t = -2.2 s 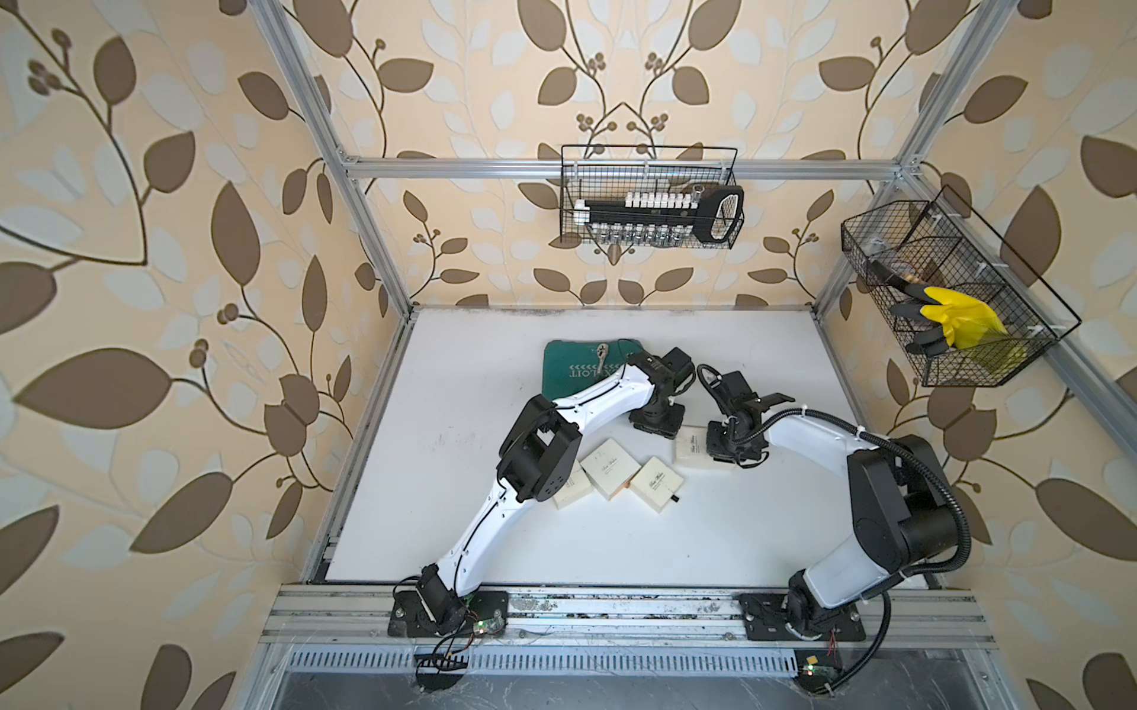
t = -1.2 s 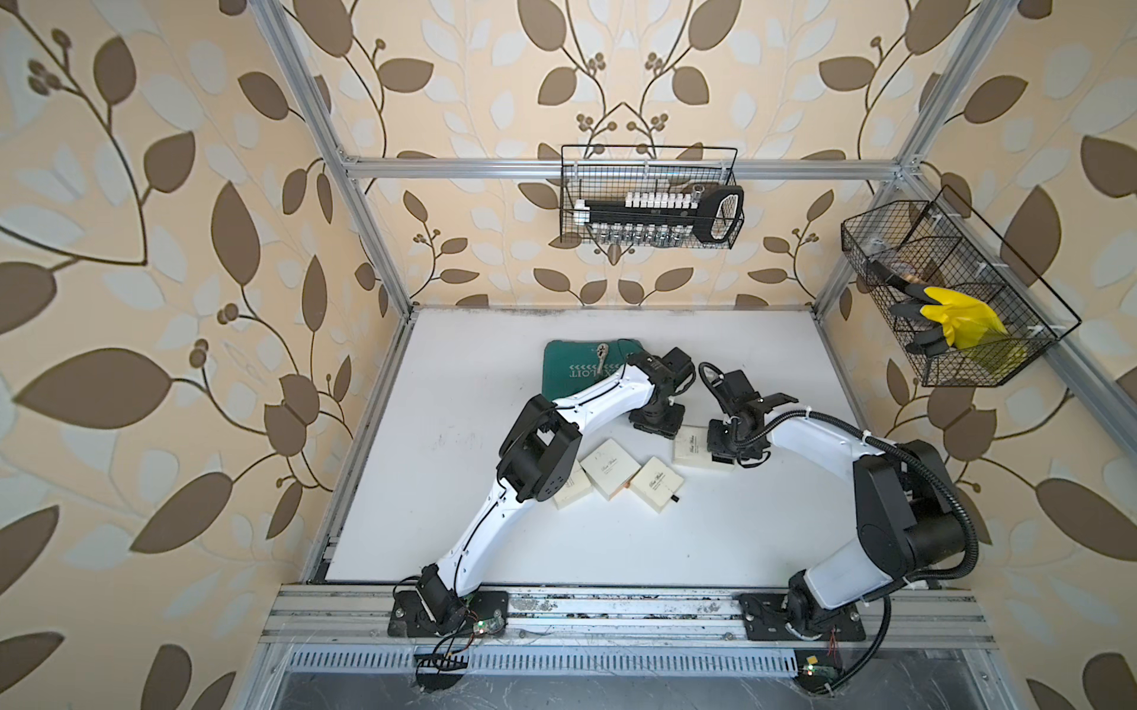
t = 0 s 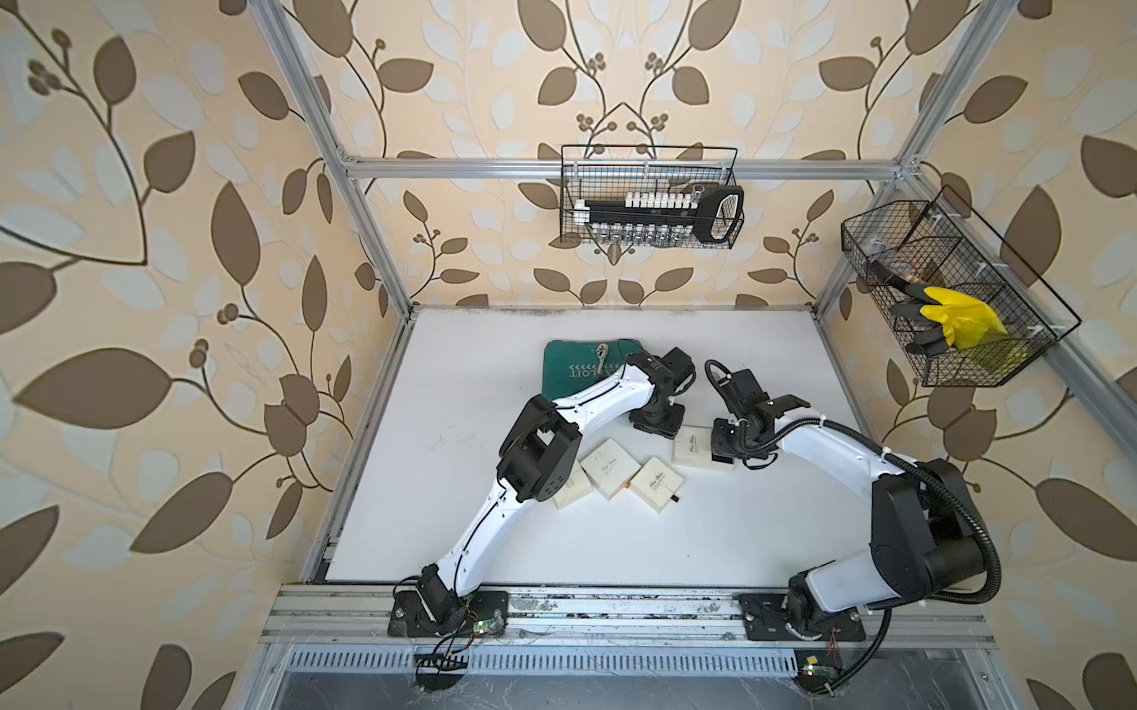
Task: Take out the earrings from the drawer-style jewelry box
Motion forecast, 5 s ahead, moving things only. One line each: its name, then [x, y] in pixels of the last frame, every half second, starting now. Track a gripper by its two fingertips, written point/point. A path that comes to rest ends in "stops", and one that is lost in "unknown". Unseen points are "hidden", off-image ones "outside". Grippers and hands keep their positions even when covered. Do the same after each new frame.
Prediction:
robot's right gripper: [726, 448]/[727, 448] [744, 439]/[745, 439] [738, 439]/[745, 439] [734, 419]/[741, 420] [719, 442]/[727, 444] stops

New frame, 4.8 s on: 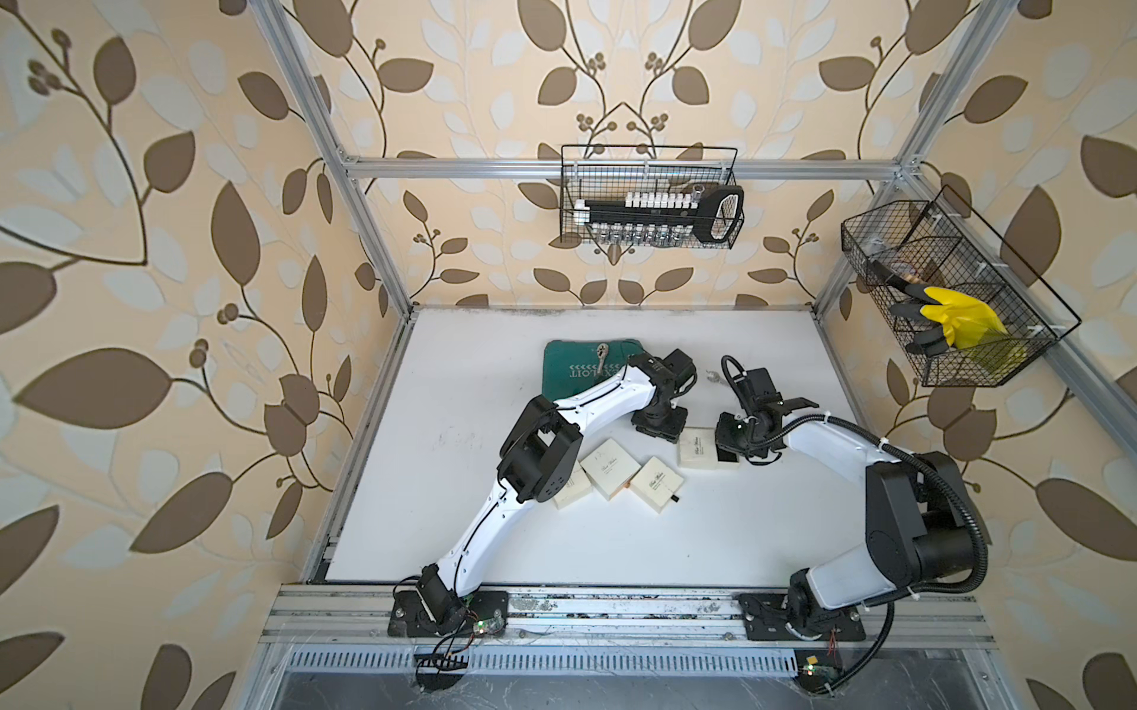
cream drawer-style jewelry box: [707, 449] [707, 449] [707, 449] [710, 449] [713, 449] [716, 449] [715, 449] [710, 449] [702, 445] [684, 445] [679, 441]
robot's right gripper: [720, 441]/[728, 444] [716, 436]/[725, 440] [718, 439]/[721, 441] [726, 432]/[729, 433] [756, 436]/[759, 437] [745, 441]/[752, 445] [751, 447]/[761, 453] [742, 464]/[750, 469] [733, 456]/[740, 461] [699, 446]/[705, 451] [714, 436]/[721, 441]

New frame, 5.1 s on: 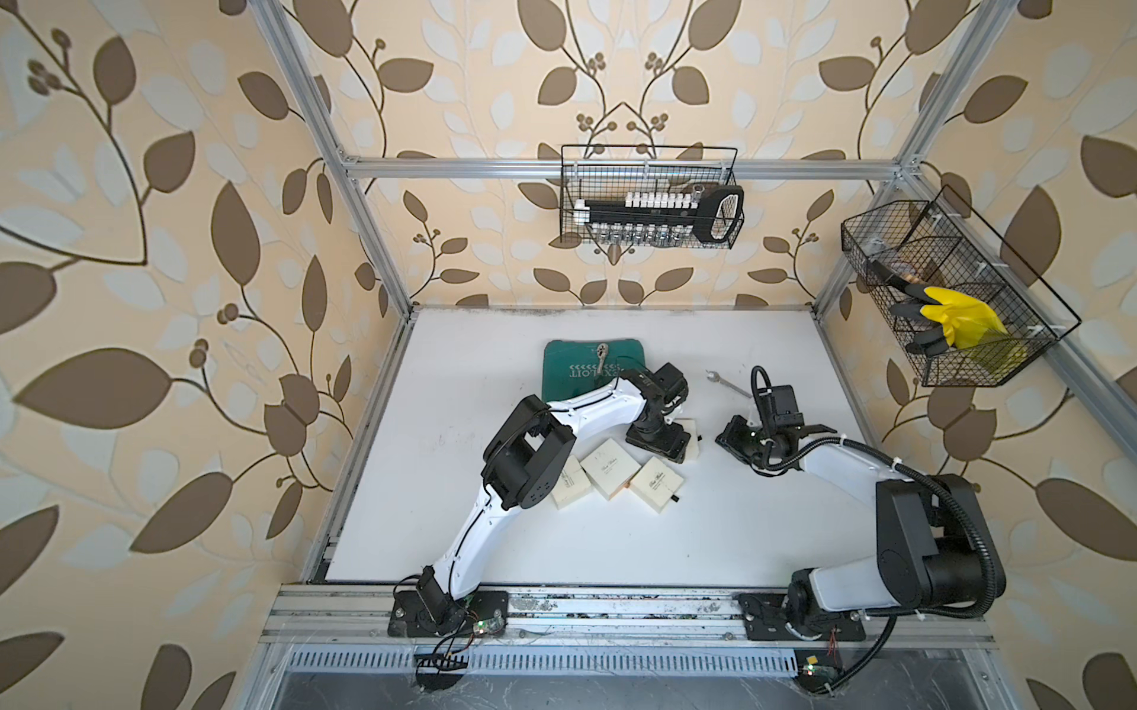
robot's left gripper: [653, 449]/[683, 461] [673, 416]/[697, 427] [636, 434]/[668, 452] [634, 447]/[665, 466] [643, 457]/[673, 474] [650, 456]/[679, 471] [659, 455]/[690, 469] stops
robot's right gripper: [717, 440]/[723, 445] [712, 438]/[719, 443] [695, 453]/[702, 456] [686, 489]/[695, 492] [677, 490]/[686, 492] [677, 478]/[685, 482] [704, 459]/[712, 464] [701, 476]/[706, 480] [695, 477]/[700, 481] stops

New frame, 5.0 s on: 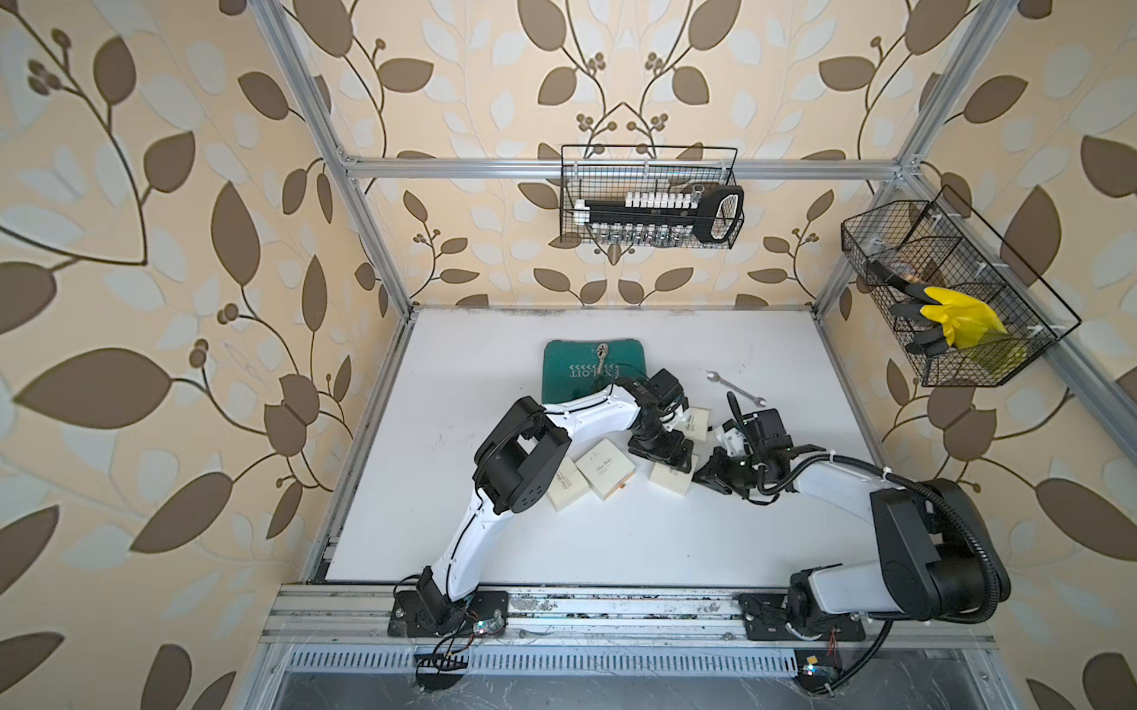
robot's right gripper: [693, 479]/[693, 479] [707, 481]/[707, 481] [723, 484]/[725, 485] [719, 459]/[726, 462] [705, 467]/[713, 469] [700, 471]/[708, 473] [701, 473]/[706, 475] [705, 472]/[706, 472] [712, 460]/[712, 460] [744, 457]/[744, 457] [743, 444]/[749, 448]

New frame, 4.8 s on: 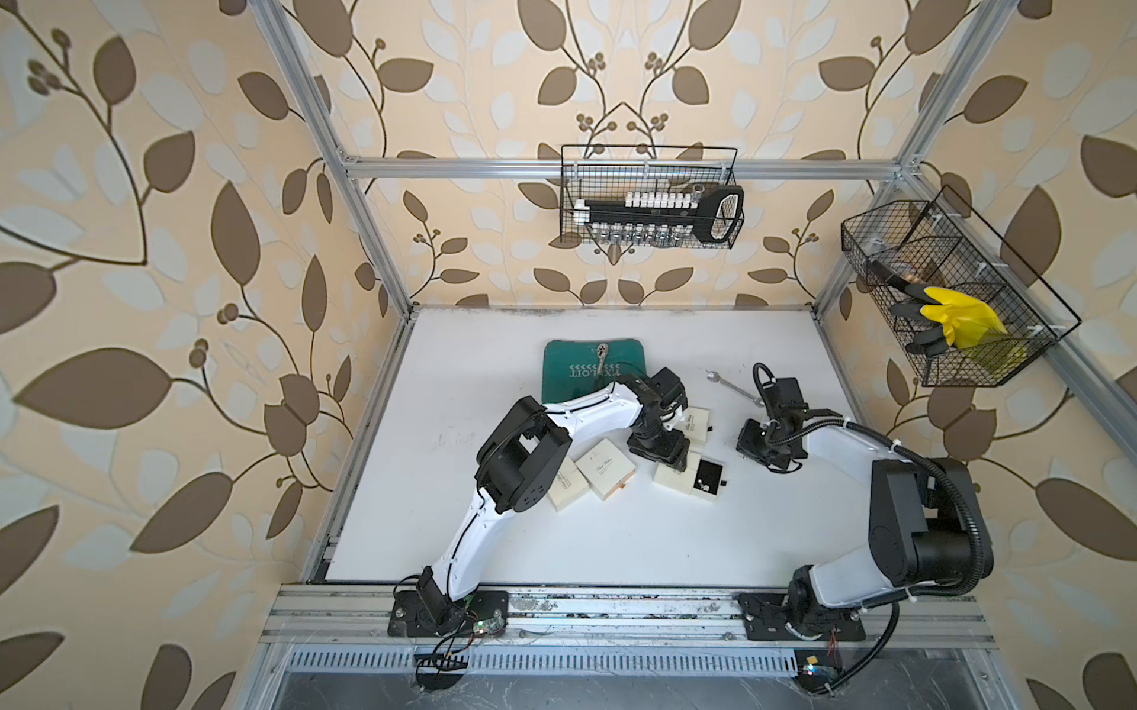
robot's right gripper: [745, 452]/[747, 452] [741, 434]/[750, 439] [702, 471]/[711, 472] [703, 488]/[711, 489] [699, 488]/[708, 489] [698, 490]/[701, 490] [703, 479]/[705, 479] [731, 456]/[733, 457] [741, 449]/[744, 450] [746, 438]/[755, 443] [738, 487]/[747, 492]

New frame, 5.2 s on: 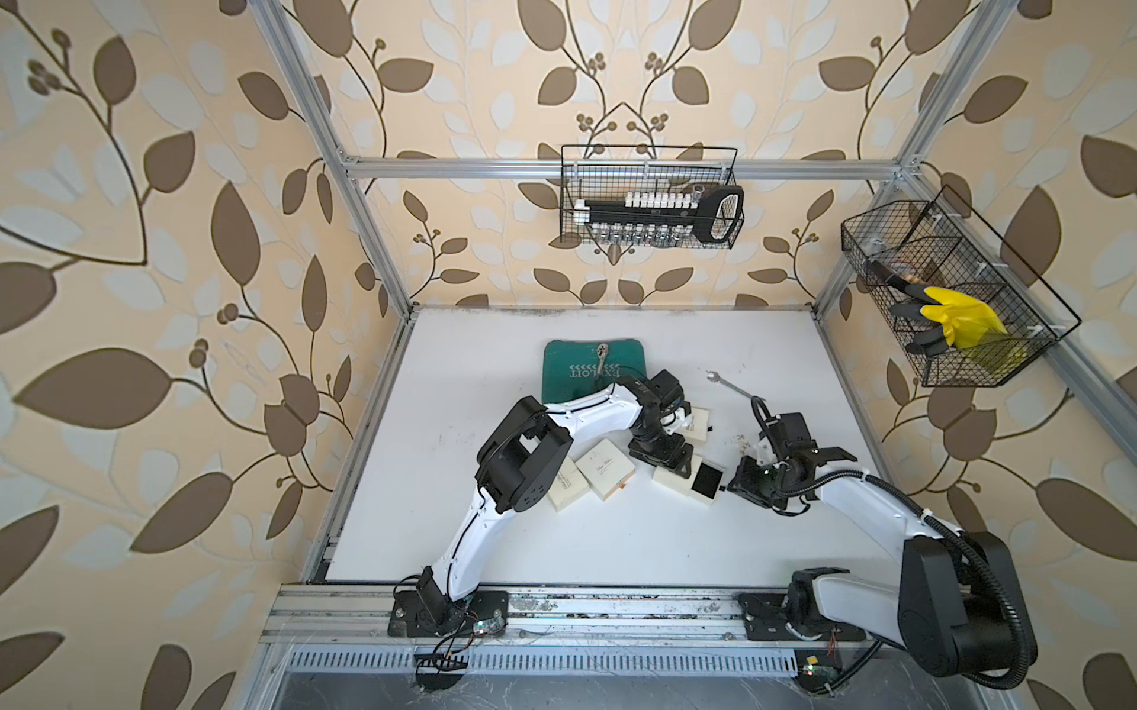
cream drawer-style jewelry box: [689, 424] [689, 424] [689, 424] [689, 424] [689, 424] [689, 422] [689, 421] [690, 412] [692, 402] [693, 391] [693, 390]
cream drawer-style jewelry box: [688, 476] [688, 477] [687, 477] [682, 475] [671, 469] [671, 461] [670, 454] [671, 443] [673, 430] [675, 418] [675, 417]
robot's left gripper: [661, 465]/[689, 477] [662, 466]/[690, 478] [662, 466]/[691, 478] [661, 465]/[691, 478] [657, 464]/[690, 480] [650, 469]/[681, 491] [648, 458]/[672, 479] [642, 408]/[675, 426] [577, 443]/[616, 465] [535, 487]/[578, 494] [539, 489]/[580, 497]
robot's right gripper: [729, 488]/[737, 493] [719, 490]/[729, 494] [719, 490]/[728, 495] [709, 490]/[719, 494] [694, 472]/[702, 476] [712, 459]/[721, 463] [715, 459]/[723, 462] [713, 457]/[722, 461] [704, 459]/[713, 462] stops

